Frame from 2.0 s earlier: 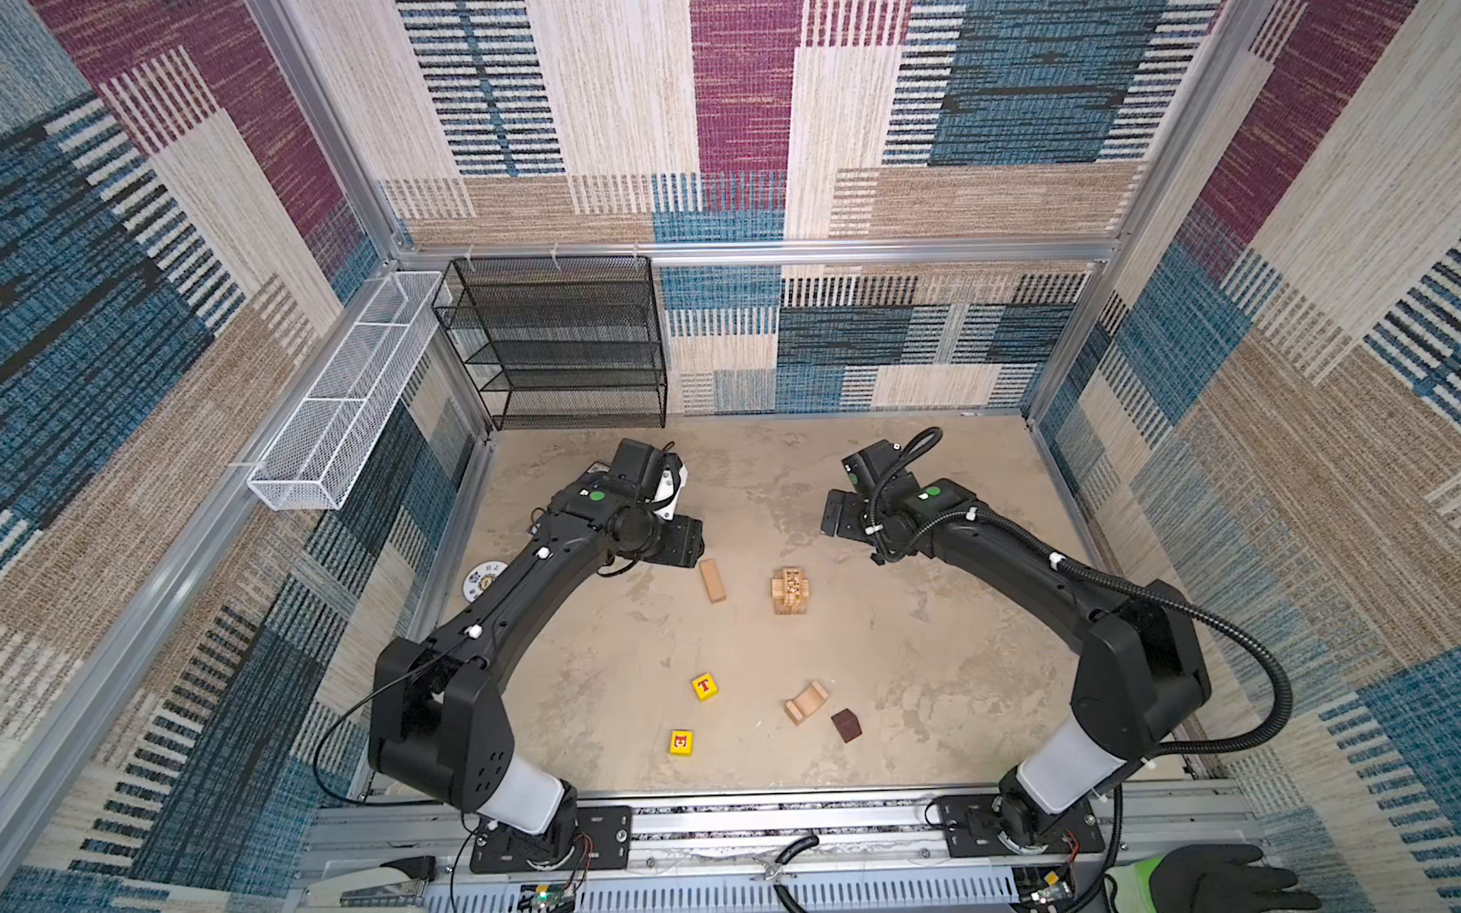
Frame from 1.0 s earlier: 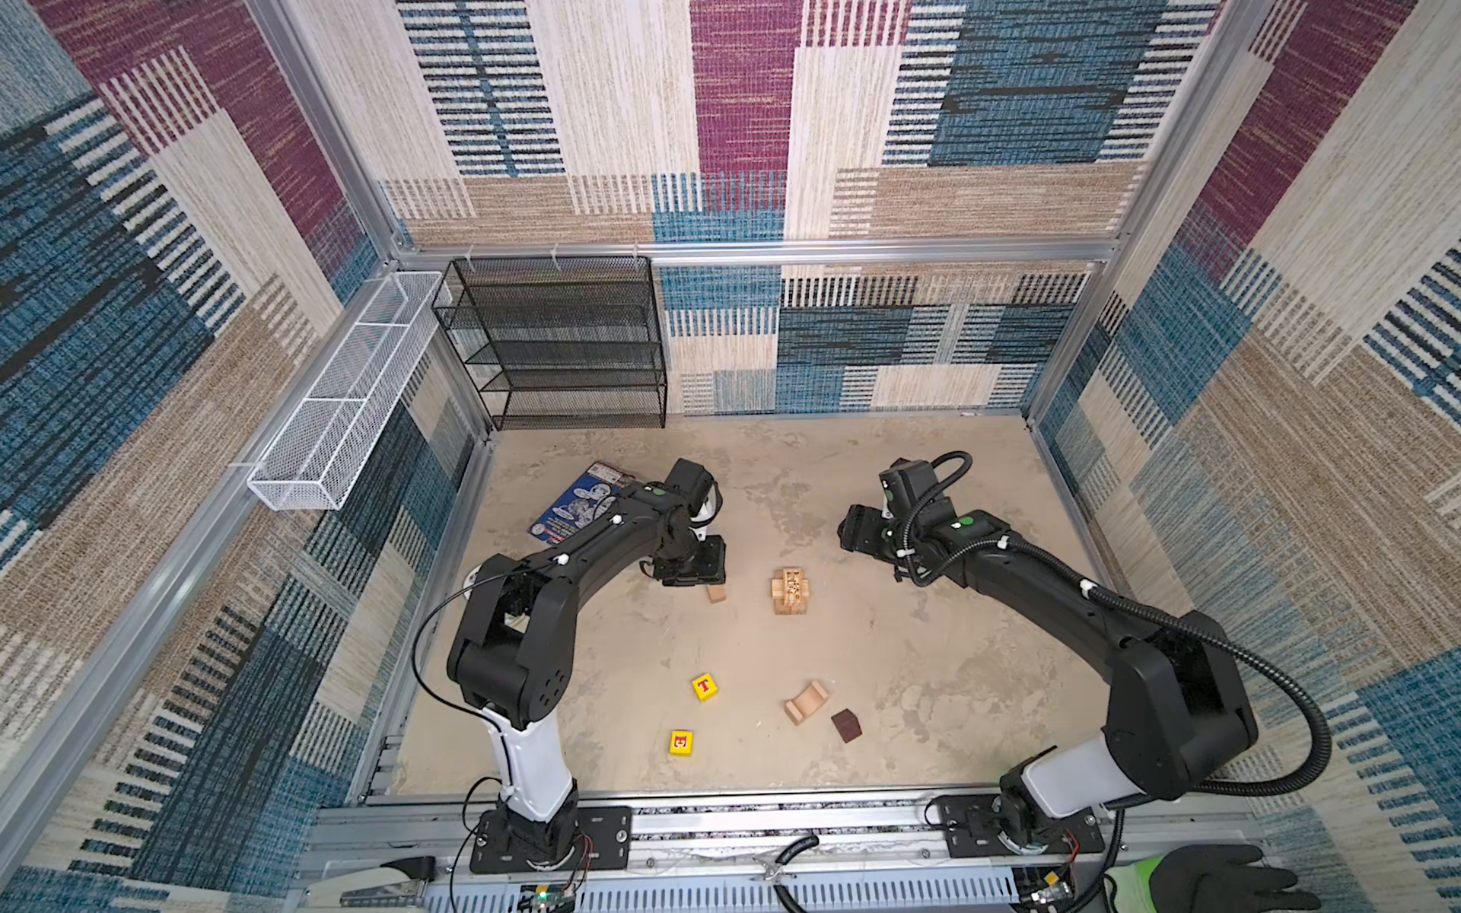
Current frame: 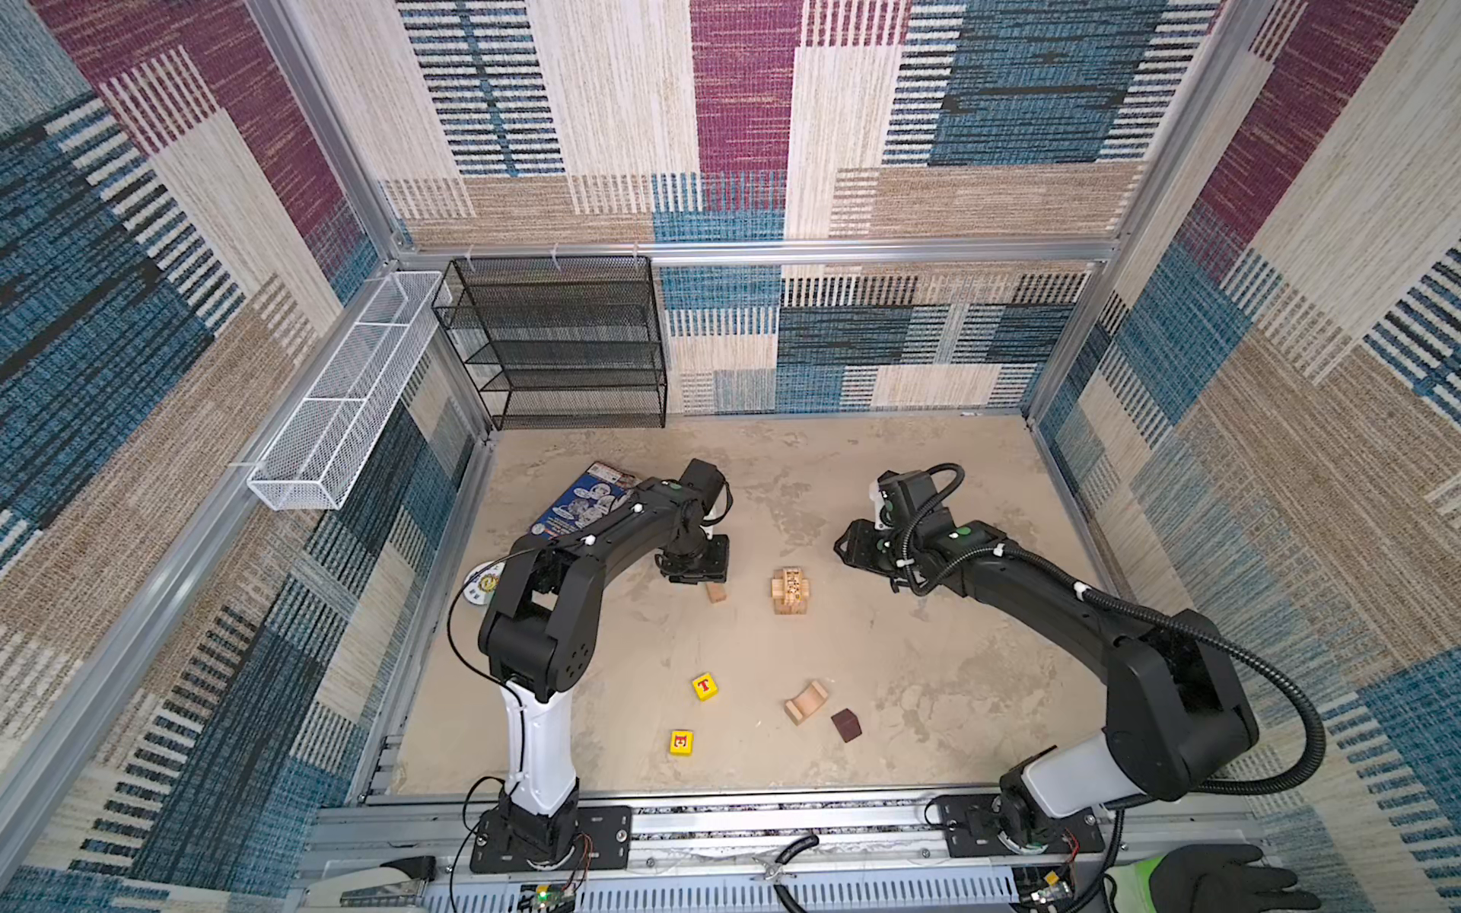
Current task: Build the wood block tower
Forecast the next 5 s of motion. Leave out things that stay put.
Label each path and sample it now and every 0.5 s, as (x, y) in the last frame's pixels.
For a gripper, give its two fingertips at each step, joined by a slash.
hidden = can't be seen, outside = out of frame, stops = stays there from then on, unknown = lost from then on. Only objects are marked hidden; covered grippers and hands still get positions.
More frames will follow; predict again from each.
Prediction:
robot's left gripper: (698, 581)/(724, 580) (702, 584)/(724, 584) (702, 587)/(716, 587) (697, 583)/(711, 584) (705, 544)/(719, 548) (764, 536)/(772, 549) (784, 559)/(789, 573) (787, 580)/(789, 594) stops
robot's right gripper: (836, 547)/(857, 553) (831, 549)/(852, 555) (827, 551)/(848, 557) (831, 548)/(853, 554) (839, 540)/(862, 545) (867, 525)/(892, 526) (881, 520)/(908, 521) stops

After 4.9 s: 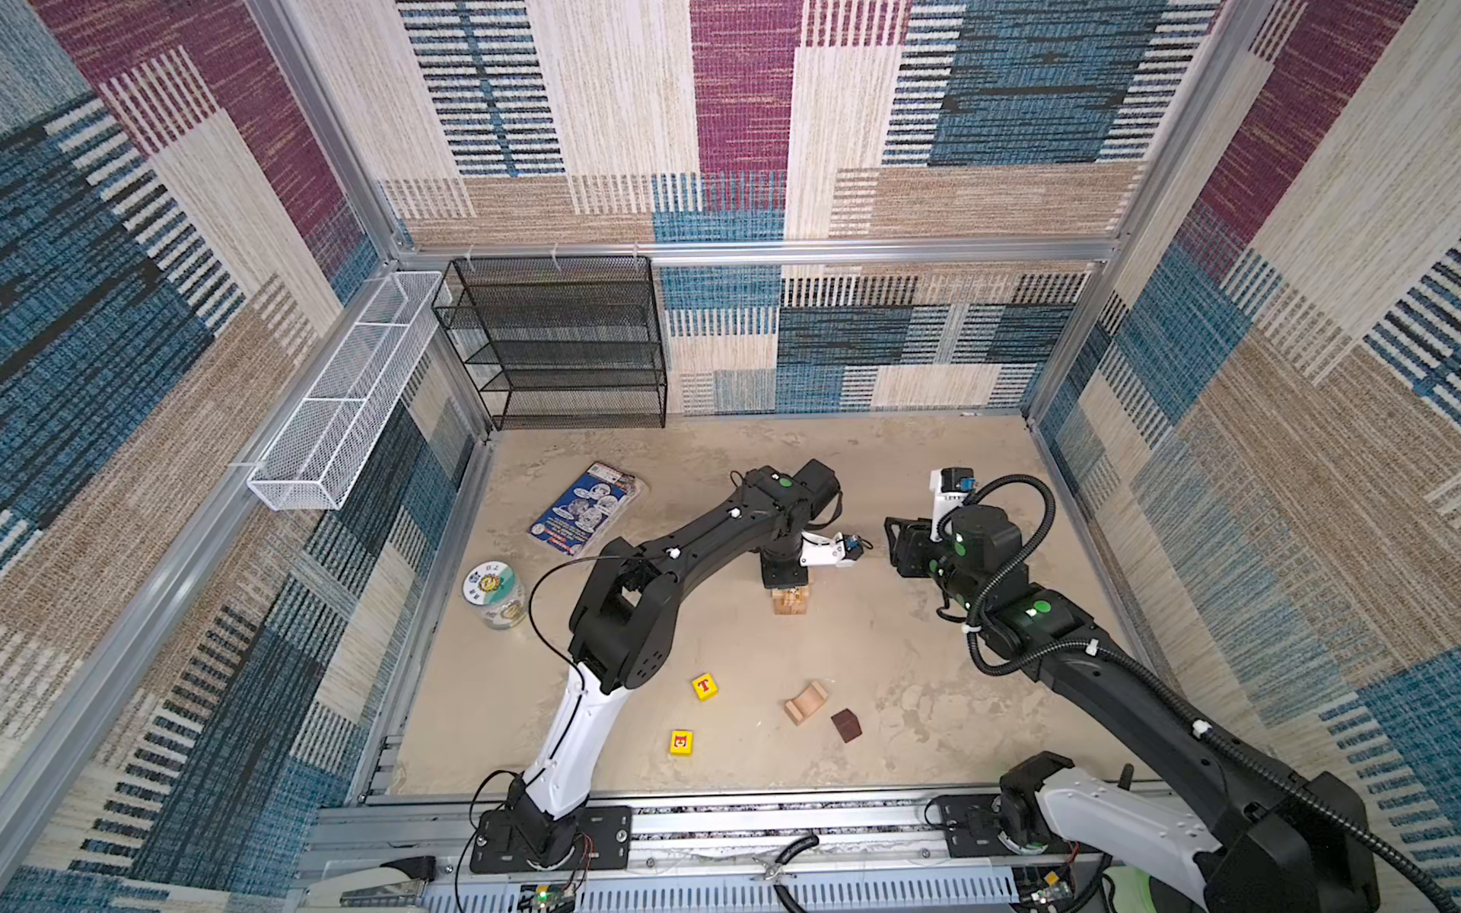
robot's left gripper: (785, 572)/(787, 586) (787, 569)/(789, 584) (787, 569)/(789, 584) (788, 569)/(789, 585) (788, 569)/(789, 585) (787, 566)/(789, 583) (786, 526)/(789, 544) (690, 483)/(708, 500) (682, 480)/(705, 495) stops
robot's right gripper: (886, 522)/(916, 523) (891, 520)/(920, 522) (893, 520)/(922, 522) (896, 519)/(923, 521) (896, 519)/(923, 521) (895, 519)/(924, 521) (881, 508)/(914, 507) (826, 516)/(853, 507) (789, 560)/(811, 546) (786, 574)/(808, 554) (782, 585)/(804, 564)

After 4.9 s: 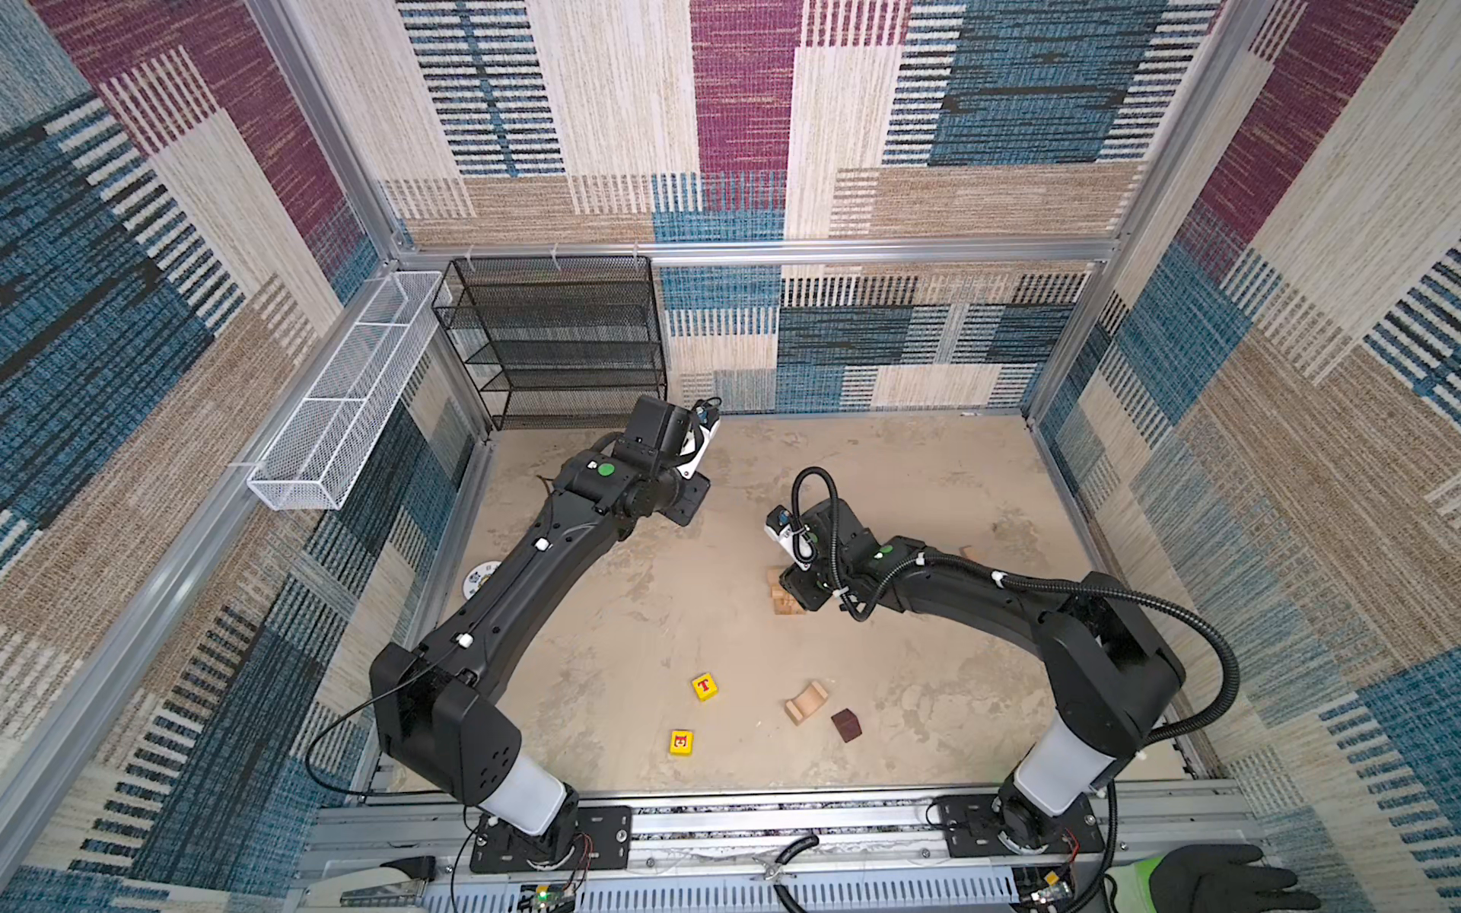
robot's left gripper: (672, 476)/(696, 491) (673, 477)/(697, 492) (673, 478)/(697, 492) (674, 478)/(698, 493) (731, 500)/(753, 517) (785, 538)/(813, 566) (803, 548)/(843, 591) stops
robot's right gripper: (782, 584)/(804, 563) (783, 581)/(805, 560) (783, 578)/(805, 557) (803, 545)/(830, 528) (951, 506)/(1002, 539) (956, 523)/(996, 566) (956, 528)/(996, 571) (957, 524)/(997, 567) (958, 540)/(995, 584) (963, 541)/(997, 587) (965, 550)/(996, 592)

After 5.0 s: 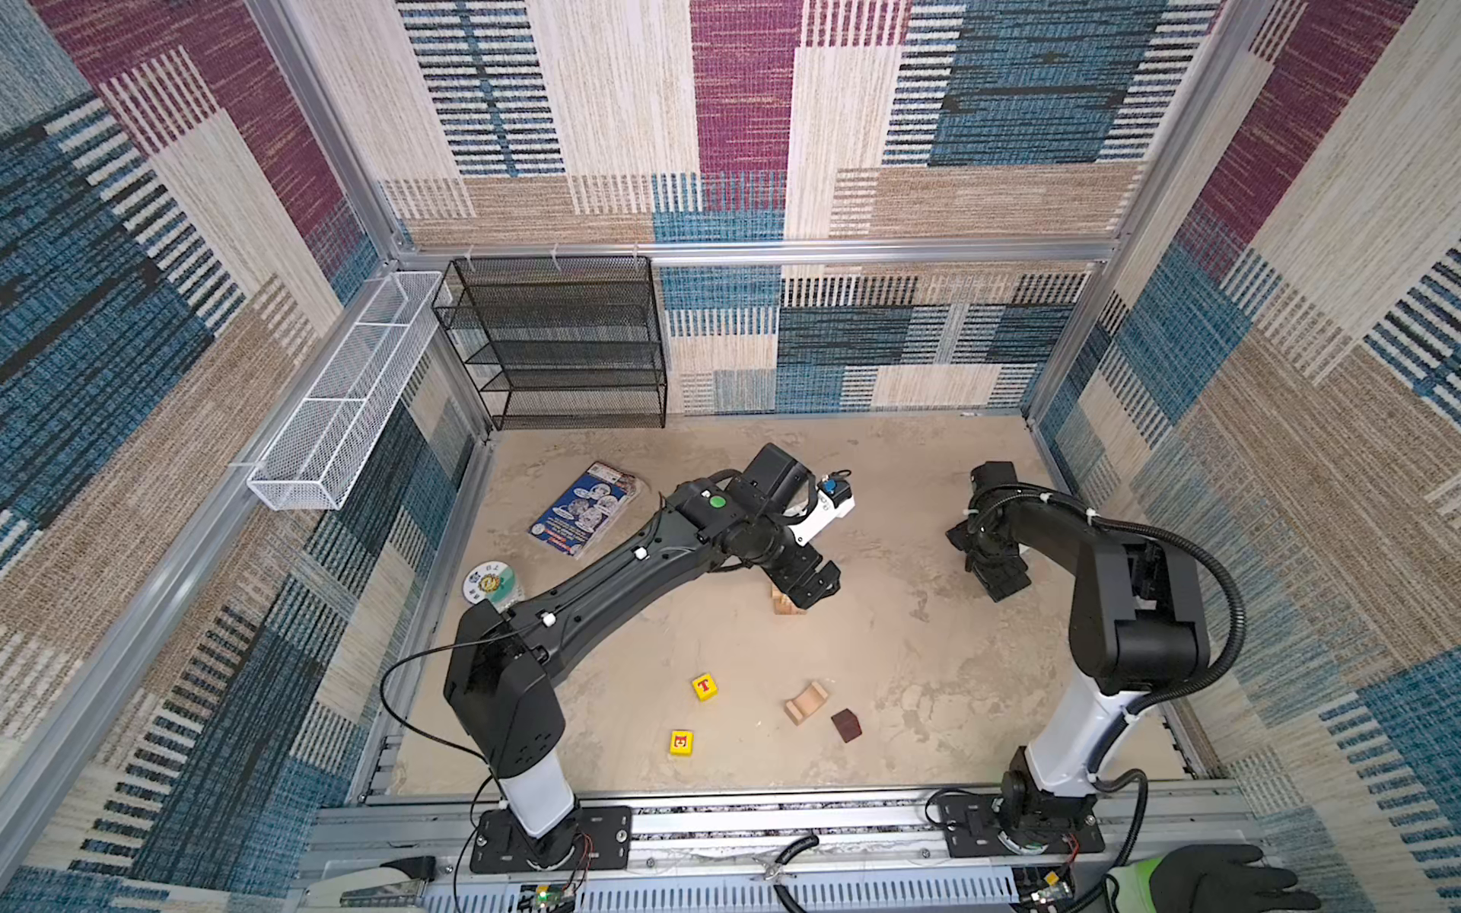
robot's left gripper: (797, 547)/(836, 590) (797, 548)/(836, 591) (798, 549)/(837, 593) (800, 550)/(838, 594) (798, 549)/(837, 593) (781, 536)/(824, 579) (744, 510)/(795, 548) (708, 491)/(764, 516) (690, 508)/(743, 515) (661, 574)/(710, 571) (652, 569)/(699, 562)
robot's right gripper: (965, 550)/(996, 592) (964, 551)/(994, 591) (965, 556)/(995, 593) (967, 562)/(996, 595) (968, 563)/(1000, 595) (943, 558)/(978, 587) (882, 564)/(922, 588) (825, 603)/(869, 621) (780, 603)/(825, 615) (769, 605)/(813, 612) (768, 600)/(813, 606)

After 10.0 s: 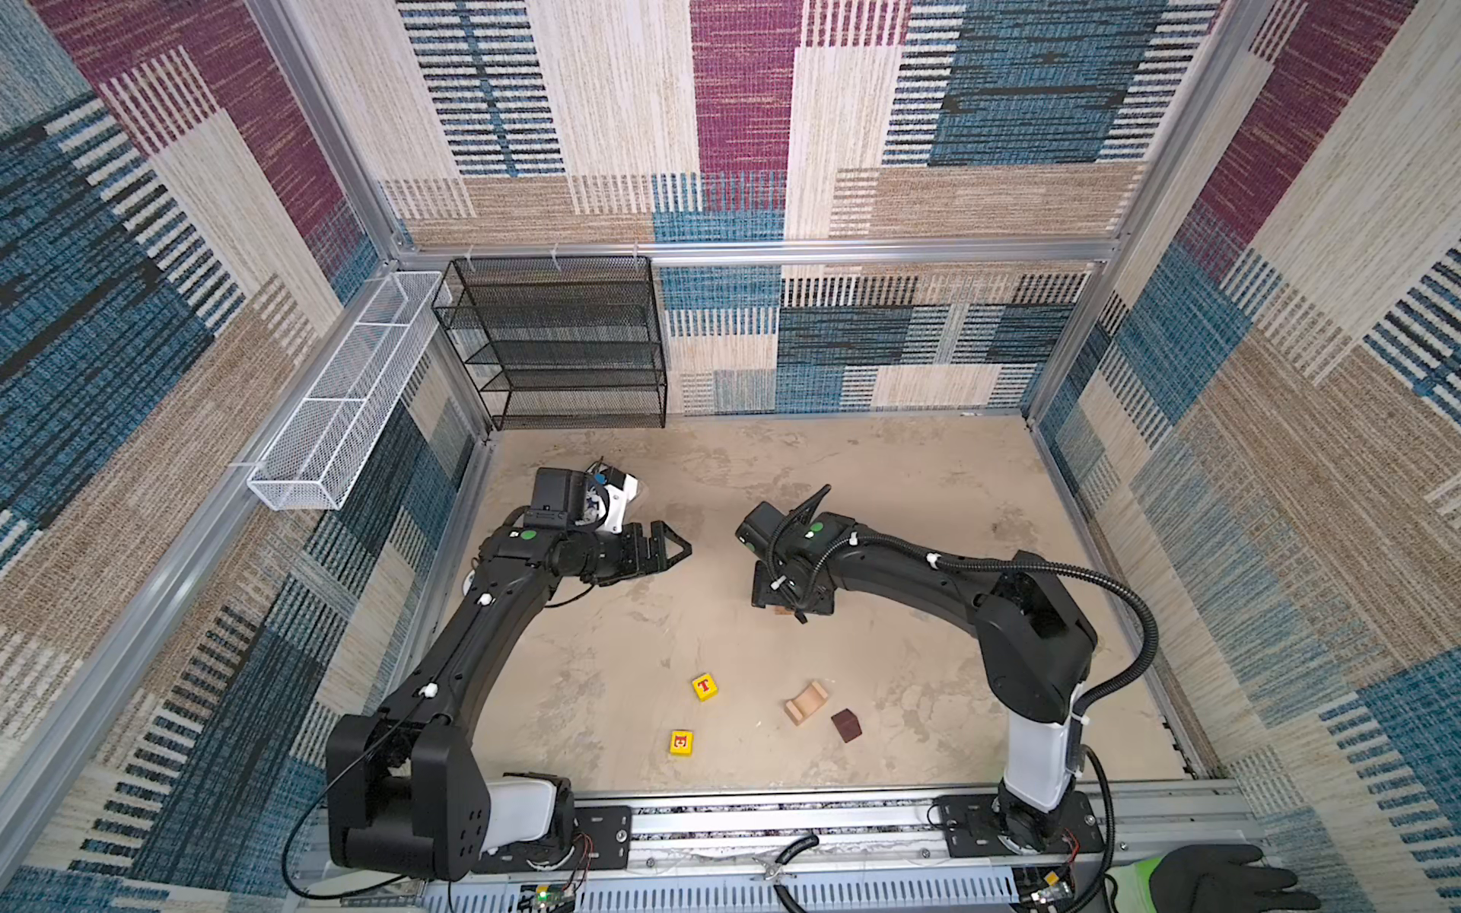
robot's left gripper: (647, 562)/(688, 550) (646, 562)/(688, 550) (646, 562)/(688, 550) (646, 562)/(688, 550) (646, 562)/(688, 550) (646, 562)/(688, 549) (646, 561)/(688, 549) (643, 560)/(685, 548) (634, 559)/(677, 548) (682, 565)/(698, 561) (720, 573)/(726, 571)
robot's right gripper: (766, 595)/(810, 600) (763, 593)/(812, 599) (766, 592)/(811, 597) (767, 591)/(812, 597) (766, 591)/(814, 597) (768, 591)/(814, 597) (766, 590)/(816, 596) (762, 588)/(820, 594) (764, 583)/(812, 585) (828, 577)/(834, 578) (831, 583)/(832, 584)

